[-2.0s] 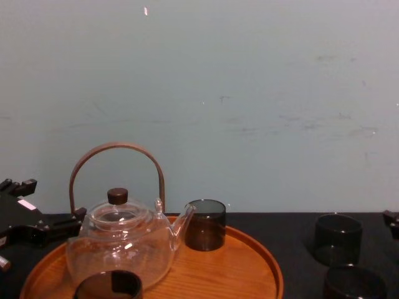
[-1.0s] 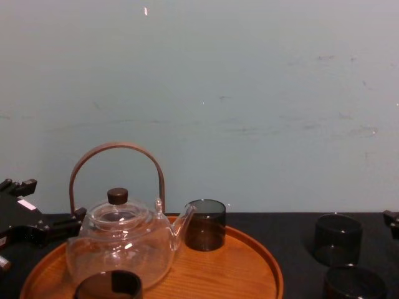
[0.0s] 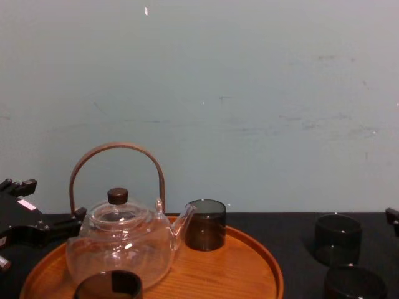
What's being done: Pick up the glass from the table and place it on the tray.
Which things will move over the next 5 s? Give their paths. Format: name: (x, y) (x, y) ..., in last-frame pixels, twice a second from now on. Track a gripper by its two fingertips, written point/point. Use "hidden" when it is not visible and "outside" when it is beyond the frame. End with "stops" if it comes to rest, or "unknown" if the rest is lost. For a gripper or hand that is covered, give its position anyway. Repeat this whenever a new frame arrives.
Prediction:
dark tinted glass: (354, 297) (354, 297) (354, 297) (354, 297) (354, 297) (353, 297) (350, 297) (348, 297) (344, 295) (343, 295) (319, 274)
right gripper: (388, 215)/(398, 188) (391, 221)/(398, 193) (368, 253)/(398, 221) (348, 274)/(391, 240) (350, 288)/(393, 253) (345, 295)/(388, 262) (335, 297)/(378, 269) (326, 298)/(367, 275) (316, 298)/(356, 278) (313, 298)/(353, 278) (289, 278)/(329, 252)

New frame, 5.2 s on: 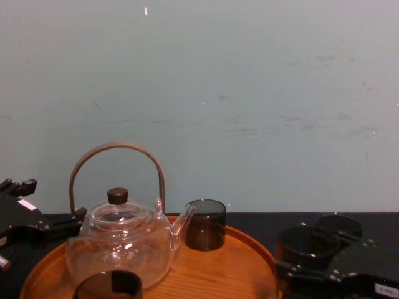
dark tinted glass: (307, 263) (261, 253) (232, 254) (209, 266) (188, 280) (188, 285) (186, 288) stops
right gripper: (277, 267)/(317, 240) (233, 260)/(269, 231) (204, 262)/(242, 232) (181, 278)/(220, 243) (159, 297)/(199, 258) (159, 298)/(199, 265) (157, 298)/(197, 268) (159, 298)/(199, 271) (184, 298)/(224, 281) (218, 298)/(261, 285) (298, 289)/(341, 263)

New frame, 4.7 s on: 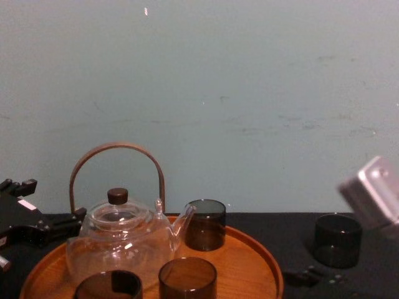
right gripper: (241, 298)/(286, 278) (336, 282)/(378, 252) (349, 261)/(391, 239) (337, 254)/(382, 235) (328, 247)/(370, 228) (322, 245)/(362, 227) (316, 245)/(355, 226) (313, 244)/(350, 227) stops

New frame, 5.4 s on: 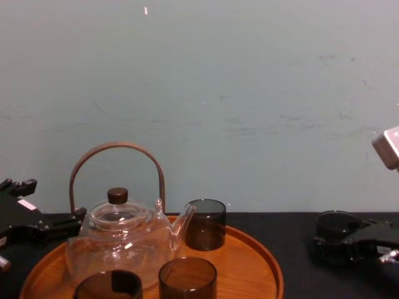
dark tinted glass: (338, 239) (342, 237) (339, 230) (333, 223) (309, 220) (283, 220) (268, 223) (252, 226) (239, 232) (233, 243) (231, 249)
right gripper: (314, 244)/(350, 227) (319, 245)/(354, 224) (316, 240)/(352, 215) (309, 233)/(346, 207) (284, 231)/(320, 204) (259, 232)/(295, 203) (244, 235)/(279, 206) (229, 238)/(263, 209) (217, 244)/(251, 214) (211, 256)/(245, 226) (209, 261)/(242, 231)

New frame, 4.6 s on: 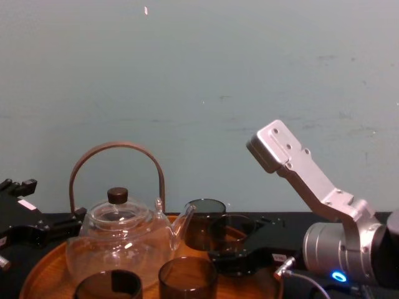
dark tinted glass: (232, 245) (231, 250) (231, 250) (236, 253) (249, 258) (245, 255) stops
right gripper: (210, 258)/(244, 229) (209, 262)/(242, 232) (208, 262)/(242, 232) (211, 263)/(247, 232) (227, 272)/(261, 239) (230, 274)/(263, 238) (232, 273)/(266, 237) (244, 276)/(278, 240) (264, 269)/(301, 234) (307, 254)/(344, 221) (350, 238)/(387, 209)

